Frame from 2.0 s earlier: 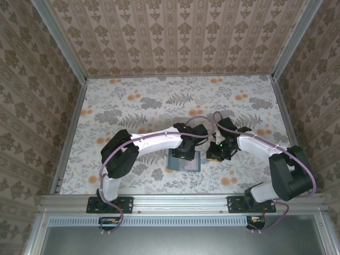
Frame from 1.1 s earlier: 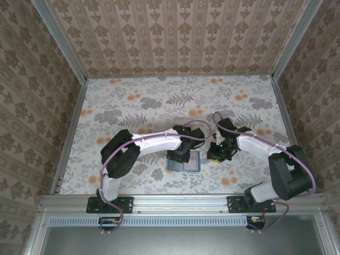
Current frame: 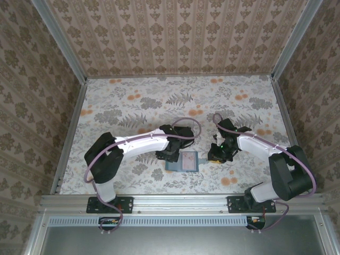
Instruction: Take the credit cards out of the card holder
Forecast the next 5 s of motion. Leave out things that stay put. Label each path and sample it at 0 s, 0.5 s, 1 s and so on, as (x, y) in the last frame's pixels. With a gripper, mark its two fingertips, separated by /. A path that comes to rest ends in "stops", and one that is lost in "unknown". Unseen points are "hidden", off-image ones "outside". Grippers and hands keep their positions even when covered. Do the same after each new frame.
robot's left gripper: (163, 156)/(167, 158) (169, 149)/(173, 150) (181, 147)/(185, 148) (184, 152)/(188, 153) (185, 156)/(187, 157) (182, 158)/(184, 158) (183, 158)/(186, 158) (181, 158)/(185, 158) (178, 159)/(183, 159) (177, 159)/(181, 160) (178, 156)/(182, 156)
robot's right gripper: (209, 161)/(212, 161) (209, 156)/(213, 157) (207, 156)/(211, 157) (203, 157)/(207, 158) (197, 159)/(200, 159) (193, 159)/(195, 160) stops

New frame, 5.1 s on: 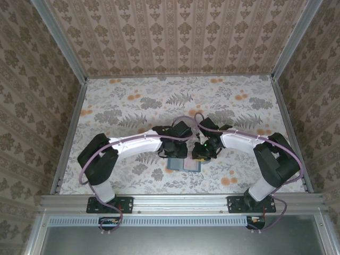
pink credit card: (190, 161) (190, 161) (190, 161) (188, 161) (186, 161) stops

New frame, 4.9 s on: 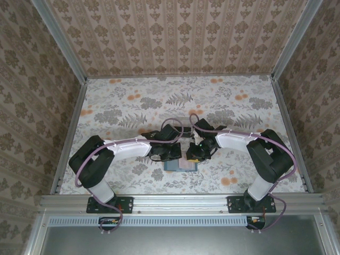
pink credit card: (185, 160) (181, 160) (178, 161) (176, 161) (175, 161) (175, 160) (178, 161) (177, 161) (175, 157) (177, 146) (178, 136)
robot's left gripper: (179, 157)/(179, 157) (176, 157)/(176, 157) (173, 156)/(173, 156) (172, 156)/(172, 156) (171, 155)/(171, 155) (174, 155)/(175, 155) (176, 158)/(178, 158) (177, 159)/(178, 159) (173, 155)/(173, 155) (173, 145)/(173, 145) (175, 136)/(175, 136)
robot's right gripper: (188, 160)/(191, 161) (188, 160)/(191, 160) (189, 160)/(192, 160) (189, 160)/(192, 160) (189, 160)/(192, 160) (189, 160)/(192, 160) (189, 160)/(192, 160) (189, 160)/(192, 160) (190, 159)/(197, 160) (197, 153)/(203, 154) (203, 150)/(210, 151)

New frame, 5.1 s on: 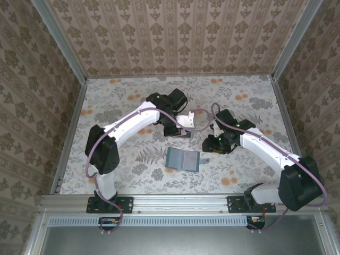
pink credit card: (178, 133) (180, 127) (182, 121) (182, 122) (182, 122) (182, 123) (183, 122) (183, 122) (183, 122) (183, 122) hidden
robot's left gripper: (176, 133)/(176, 134) (180, 119)/(180, 119) (182, 119)/(182, 119) (183, 121)/(183, 121) (183, 122)/(182, 124) (183, 116)/(182, 120) (182, 115)/(182, 119) (177, 107)/(178, 111) (164, 109)/(168, 112) (174, 122)/(178, 123) (188, 151)/(192, 151)
robot's right gripper: (204, 150)/(211, 151) (207, 152)/(214, 153) (209, 151)/(216, 152) (210, 151)/(217, 153) (210, 153)/(217, 154) (210, 153)/(217, 154) (210, 152)/(217, 154) (208, 156)/(215, 158) (206, 161)/(210, 162) (206, 159)/(207, 159) (205, 159)/(207, 159)

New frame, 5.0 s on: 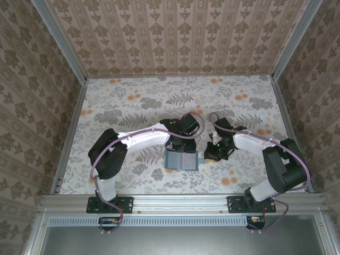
robot's left gripper: (188, 150)/(192, 151) (193, 156)/(198, 156) (192, 159)/(197, 158) (184, 159)/(190, 159) (182, 157)/(188, 158) (192, 159)/(198, 160) (187, 160)/(193, 161) (179, 157)/(186, 159) (176, 157)/(182, 159) (178, 158)/(179, 159) (169, 159)/(172, 160)

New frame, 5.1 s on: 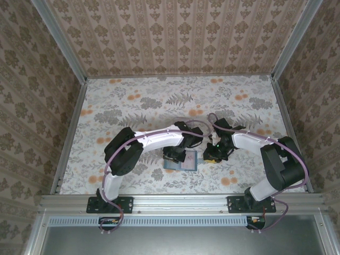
robot's left gripper: (167, 159)/(171, 160) (162, 155)/(166, 156) (171, 155)/(177, 155) (181, 155)/(185, 154) (182, 157)/(185, 157) (179, 158)/(183, 157) (176, 157)/(181, 157) (179, 157)/(184, 156) (179, 157)/(185, 156) (181, 157)/(185, 156) (182, 156)/(183, 156)
robot's right gripper: (205, 160)/(207, 161) (205, 158)/(209, 158) (198, 157)/(201, 158) (191, 159)/(194, 160) (190, 159)/(193, 160) (190, 159)/(194, 160) (193, 159)/(197, 160) (190, 159)/(194, 160) stops

